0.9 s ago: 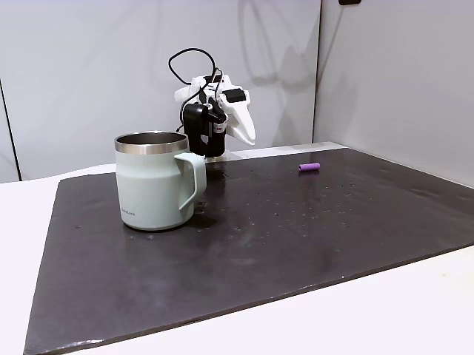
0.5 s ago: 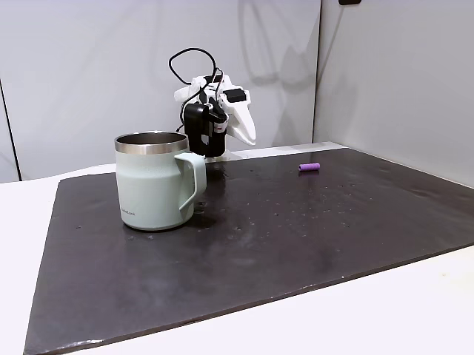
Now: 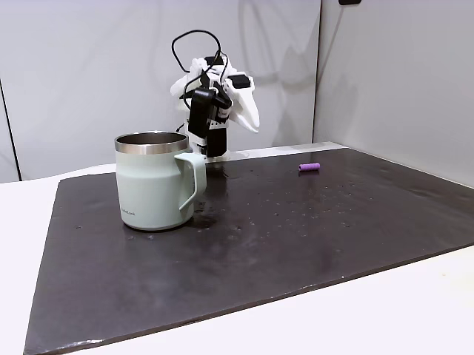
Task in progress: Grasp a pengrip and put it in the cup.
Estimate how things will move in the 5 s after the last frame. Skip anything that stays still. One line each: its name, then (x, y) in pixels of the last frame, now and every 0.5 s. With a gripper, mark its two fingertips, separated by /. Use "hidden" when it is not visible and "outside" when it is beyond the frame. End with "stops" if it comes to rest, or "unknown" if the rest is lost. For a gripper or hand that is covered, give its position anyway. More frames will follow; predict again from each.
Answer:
purple pen grip: (309, 167) (309, 167) (309, 167) (309, 167) (309, 167) (310, 168) (310, 166) (320, 128) (314, 96) (268, 91) (213, 92)
white robot gripper: (258, 129)/(256, 132) (276, 101)/(273, 104) (297, 115)/(287, 116) (308, 137)/(296, 135) (311, 154)/(300, 150) (311, 167)/(302, 161) (309, 171)/(305, 167) (318, 132)/(315, 128) (314, 100)/(310, 96) (266, 94)/(264, 91) (208, 94)/(209, 91)

